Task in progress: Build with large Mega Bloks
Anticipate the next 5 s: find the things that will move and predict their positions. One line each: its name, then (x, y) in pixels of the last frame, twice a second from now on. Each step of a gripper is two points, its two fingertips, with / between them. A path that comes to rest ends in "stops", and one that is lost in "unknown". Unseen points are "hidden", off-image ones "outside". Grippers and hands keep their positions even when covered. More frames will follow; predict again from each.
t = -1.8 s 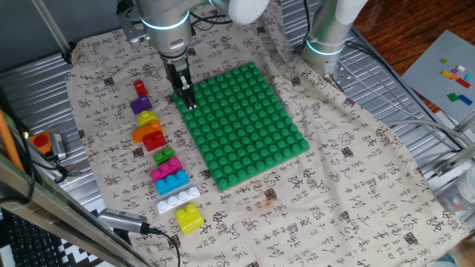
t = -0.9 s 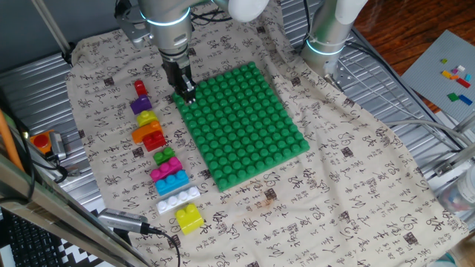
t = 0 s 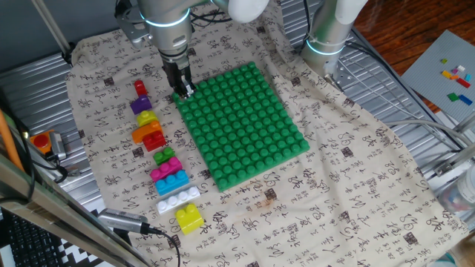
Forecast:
gripper: (183, 98)/(183, 98) (178, 98)/(178, 98) (156, 84)/(156, 84) (140, 74)/(140, 74) (140, 76)/(140, 76) (140, 76)/(140, 76) (140, 76)/(140, 76) (140, 76)/(140, 76) (139, 83)/(135, 76) (139, 87)/(134, 79) (140, 91)/(135, 84)

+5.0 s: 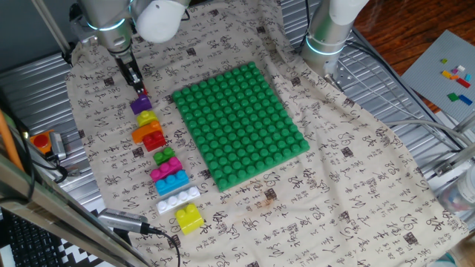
small red single-stud block: (140, 88) (141, 88) (142, 87) (151, 86) (164, 86) (170, 87) (171, 88) (172, 88) (173, 88) (178, 89) (177, 93)
gripper: (140, 92)/(135, 84) (141, 92)/(136, 85) (141, 89)/(138, 84) (151, 81)/(147, 75) (165, 83)/(161, 77) (170, 89)/(166, 83) (169, 89)/(166, 83) (170, 88)/(166, 83) (171, 88)/(167, 82) (179, 91)/(176, 85) (175, 95)/(172, 89)

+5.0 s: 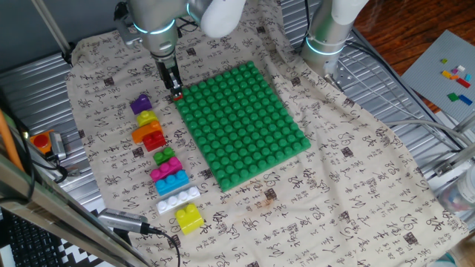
gripper: (175, 95)/(172, 89) (174, 97)/(171, 91) (174, 97)/(170, 91) (173, 97)/(170, 91) (173, 97)/(169, 92) (173, 98)/(168, 90) (173, 97)/(165, 85) (156, 96)/(150, 88) (151, 101)/(145, 93) stops

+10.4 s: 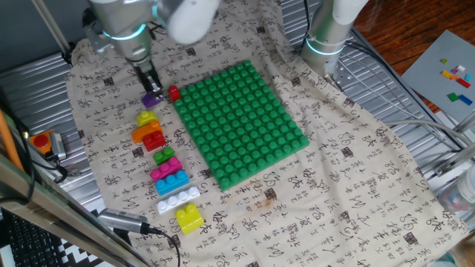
purple block: (152, 99) (158, 101) (163, 103) (160, 103) (160, 103) (168, 103) (176, 104) (180, 104) (182, 103) (184, 103) (187, 105)
gripper: (155, 97)/(152, 91) (165, 102)/(161, 95) (167, 101)/(164, 94) (165, 101)/(162, 94) (165, 101)/(161, 95) (169, 101)/(165, 94) (183, 101)/(179, 94) (185, 102)/(182, 96) (187, 102)/(184, 96) (190, 102)/(186, 96) (192, 105)/(188, 99)

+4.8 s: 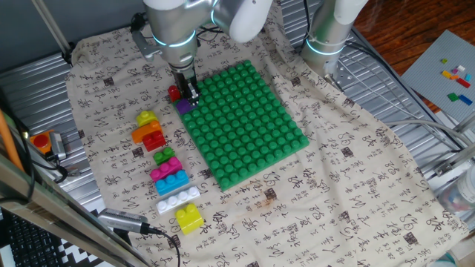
gripper: (192, 103)/(188, 97) (192, 105)/(188, 99) (192, 106)/(188, 100) (192, 107)/(188, 102) (192, 107)/(188, 101) (192, 107)/(188, 101) (192, 108)/(186, 99) (187, 103)/(178, 90) (168, 96)/(165, 91) (157, 96)/(157, 96) (157, 98)/(157, 98)

